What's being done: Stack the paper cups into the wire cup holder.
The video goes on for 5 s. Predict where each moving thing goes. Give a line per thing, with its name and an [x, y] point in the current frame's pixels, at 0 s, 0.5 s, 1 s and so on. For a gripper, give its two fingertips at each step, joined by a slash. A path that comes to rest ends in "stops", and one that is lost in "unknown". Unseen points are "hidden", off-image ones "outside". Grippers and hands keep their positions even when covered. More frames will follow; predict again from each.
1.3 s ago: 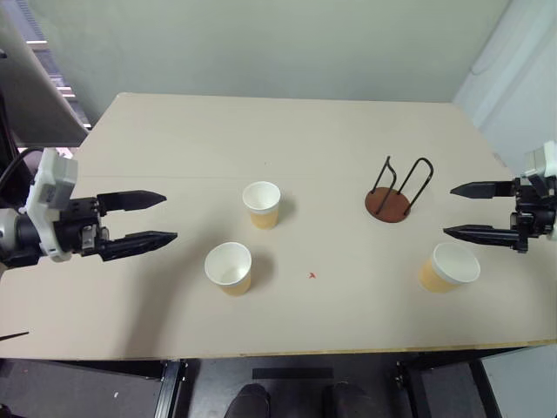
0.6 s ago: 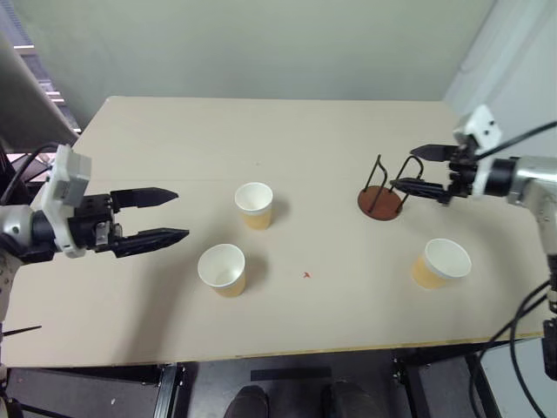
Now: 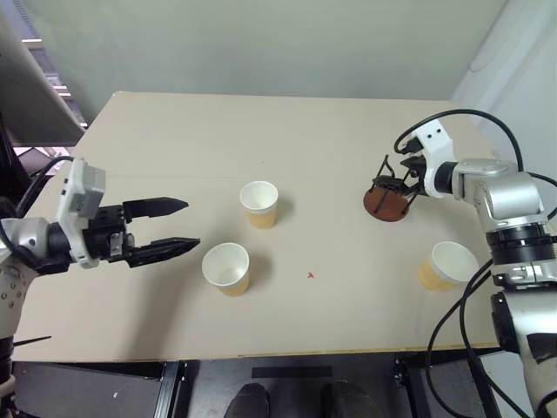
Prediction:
wire cup holder with wooden base: [394, 193] [364, 219] [335, 244] [312, 265] [320, 270] stops
tan and white paper cup: [448, 267] [448, 267] [448, 267] [448, 267] [448, 267] [448, 267] [448, 267] [448, 267] [431, 234] [383, 200] [336, 235]
left gripper: [188, 205]/[200, 240] [203, 217]/[209, 257] [218, 229]/[219, 275] [232, 239]/[227, 289] [236, 240]/[231, 291] [245, 237]/[238, 289] [257, 238]/[246, 289] [254, 239]/[244, 289] [251, 238]/[242, 289] [248, 238]/[240, 289] [244, 239]/[237, 290]
right gripper: [400, 162]/[372, 180] [373, 199]/[356, 214] [345, 235]/[340, 247] [324, 267]/[327, 276] [325, 266]/[337, 289] [361, 247]/[383, 295] [427, 243]/[444, 293] [442, 257]/[449, 292] [440, 235]/[432, 254] [408, 201]/[391, 223] [359, 224]/[357, 250]

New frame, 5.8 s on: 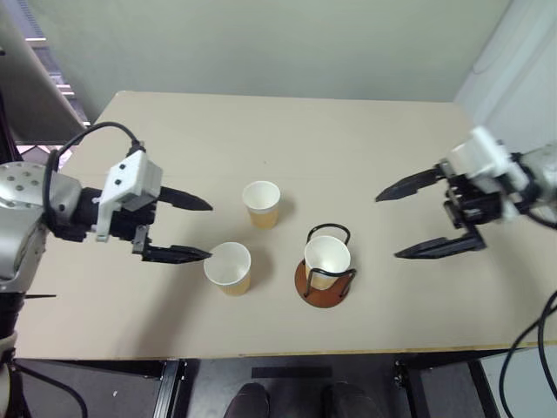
wire cup holder with wooden base: [323, 270] [323, 270] [323, 270] [323, 270] [325, 270] [329, 269] [332, 268] stops
tan and white paper cup: [326, 261] [324, 260] [325, 260] [327, 260] [329, 260] [332, 260] [335, 260] stops
tan and white paper cup: [228, 268] [223, 269] [222, 266] [224, 261] [257, 239] [291, 239] [326, 239] [326, 243] [335, 253] stops
tan and white paper cup: [262, 205] [258, 205] [259, 204] [262, 204] [265, 204] [269, 204] [273, 204] stops
left gripper: [213, 209]/[211, 255] [218, 226]/[215, 266] [225, 231]/[222, 256] [231, 234]/[229, 241] [266, 211]/[264, 216] [304, 211]/[302, 217] [342, 211]/[340, 217] [344, 216]/[341, 223] [352, 167]/[334, 207] [301, 157]/[296, 192] [278, 177]/[279, 206]
right gripper: [375, 200]/[394, 255] [396, 199]/[410, 262] [397, 199]/[409, 261] [399, 196]/[408, 258] [428, 190]/[436, 256] [471, 184]/[475, 255] [514, 178]/[515, 254] [508, 179]/[502, 253] [497, 179]/[490, 249] [487, 180]/[479, 249] [476, 184]/[469, 250]

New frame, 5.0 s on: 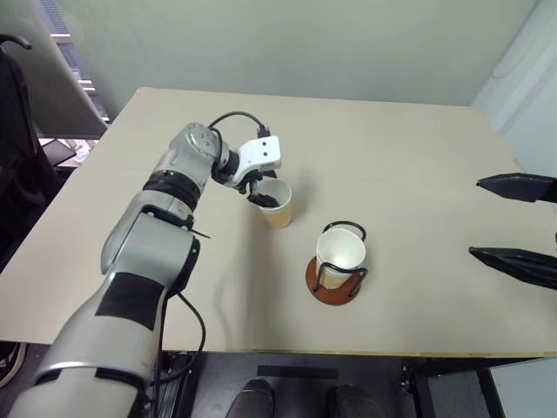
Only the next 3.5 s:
tan and white paper cup: [275, 203] [276, 206] [338, 165] [330, 224] [332, 231] [334, 237] [337, 242] [340, 247]
left gripper: [278, 177]/[279, 206] [279, 187]/[279, 192] [348, 133]/[350, 143] [346, 197]/[346, 206] [358, 197]/[343, 224] [340, 194]/[319, 234] [276, 189]/[268, 228] [211, 185]/[217, 223]
right gripper: [476, 184]/[469, 250] [475, 192]/[469, 259] [479, 192]/[472, 257] [480, 194]/[471, 259] [481, 194]/[470, 260] [474, 195]/[464, 258] [461, 198]/[452, 252] [448, 201]/[441, 246]

